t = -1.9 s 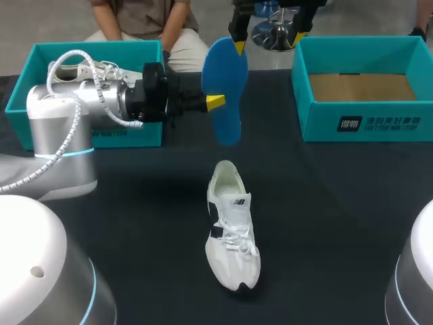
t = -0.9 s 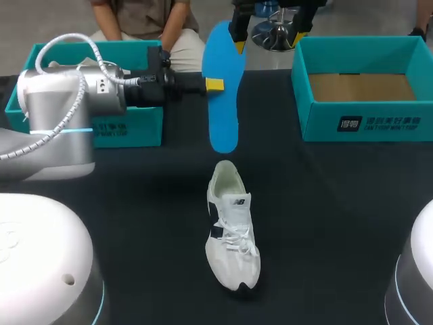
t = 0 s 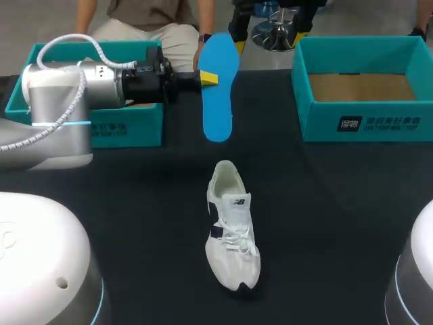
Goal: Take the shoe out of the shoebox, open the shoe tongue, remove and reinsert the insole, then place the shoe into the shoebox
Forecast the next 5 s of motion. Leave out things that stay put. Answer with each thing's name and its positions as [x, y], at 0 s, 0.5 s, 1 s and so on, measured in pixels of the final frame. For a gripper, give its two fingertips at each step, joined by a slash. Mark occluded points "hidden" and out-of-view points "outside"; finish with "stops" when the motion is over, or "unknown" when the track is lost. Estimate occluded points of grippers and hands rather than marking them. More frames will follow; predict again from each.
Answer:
black and blue insole: [218, 85] [219, 78] [220, 77] [220, 77] [213, 68] [209, 65] [208, 70] [207, 70] [205, 71] [204, 72] [204, 81]
robot's left gripper: [217, 82]/[217, 81] [218, 75]/[218, 73] [219, 74]/[219, 72] [219, 74]/[219, 73] [213, 63]/[213, 63] [207, 73]/[207, 73] [206, 77]/[206, 78] [206, 78]/[205, 78] [208, 74]/[207, 75] [203, 82]/[202, 84] [202, 90]/[201, 93]

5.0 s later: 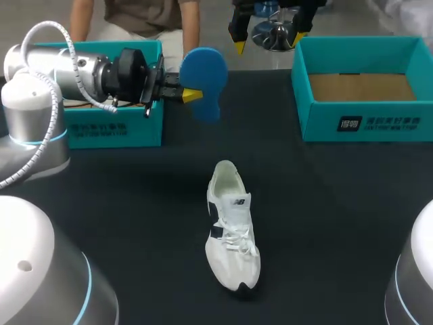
black and blue insole: [204, 81] [203, 82] [203, 85] [201, 92] [201, 99] [200, 103] [200, 101] [199, 95] [202, 95] [205, 99] [205, 99]

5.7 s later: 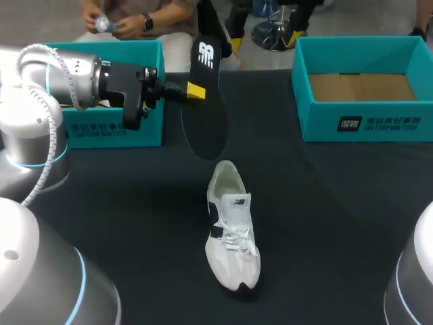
robot's right gripper: [236, 48]/[282, 43] [246, 44]/[286, 51] [254, 54]/[282, 72] [264, 61]/[277, 84] [254, 76]/[261, 99] [236, 78]/[244, 99] [226, 80]/[236, 99] [210, 85]/[220, 103] [203, 89]/[211, 104] [202, 96]/[206, 103] [203, 96]/[207, 103]

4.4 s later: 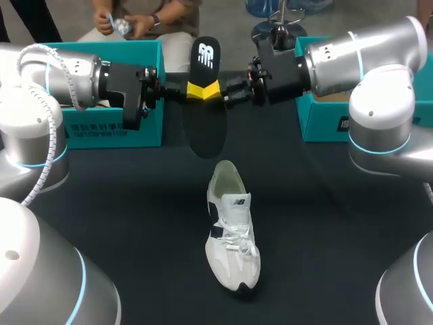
black and blue insole: [204, 100] [204, 100] [205, 100] [208, 97] [214, 97] [224, 100] [224, 101] stops
robot's left gripper: [204, 95]/[203, 96] [204, 95]/[203, 96] [204, 95]/[204, 96] [205, 95]/[204, 96] [199, 93]/[197, 108] [175, 94]/[166, 123] [174, 94]/[165, 122] [174, 94]/[165, 122] [178, 94]/[165, 123] [160, 110]/[137, 144] [147, 124]/[121, 157]
robot's right gripper: [203, 96]/[206, 103] [203, 97]/[206, 103] [208, 98]/[209, 100] [210, 98]/[210, 99] [217, 95]/[218, 95] [227, 98]/[227, 99] [228, 103]/[229, 103] stops

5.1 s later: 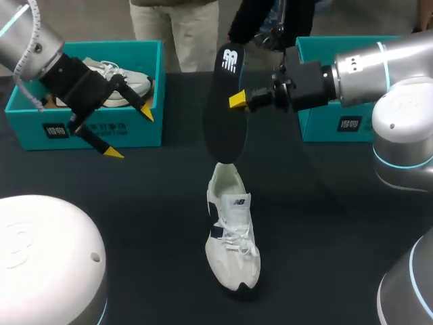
black and blue insole: [225, 104] [225, 104] [225, 104] [225, 104] [225, 104] [229, 107] [232, 110] [233, 120] [232, 131] [232, 140] [235, 145]
robot's left gripper: [149, 122]/[122, 155] [151, 120]/[123, 151] [146, 126]/[120, 155] [124, 141]/[102, 170] [109, 147]/[92, 174] stops
robot's right gripper: [230, 104]/[230, 105] [230, 104]/[230, 105] [230, 104]/[230, 105] [230, 104]/[230, 105] [230, 104]/[230, 105] [232, 105]/[232, 105] [236, 108]/[236, 108] [237, 122]/[237, 122] [234, 133]/[235, 133] [235, 144]/[235, 144] [238, 148]/[238, 148]

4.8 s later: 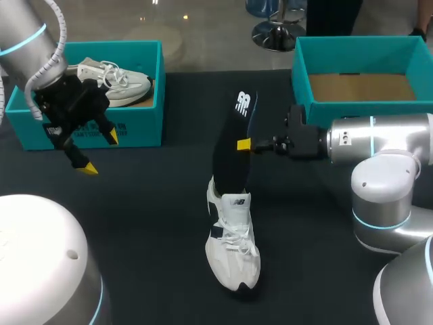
black and blue insole: [235, 145] [236, 146] [229, 139] [224, 143] [227, 144] [230, 146] [233, 148] [232, 151] [231, 155] [232, 162] [232, 171]
robot's right gripper: [237, 147]/[238, 147] [238, 147]/[239, 148] [232, 142]/[233, 142] [227, 145]/[227, 145] [228, 145]/[228, 146] [234, 143]/[234, 143] [236, 150]/[236, 150] [235, 152]/[236, 153] [234, 157]/[234, 157] [234, 166]/[235, 166] [234, 176]/[234, 177]

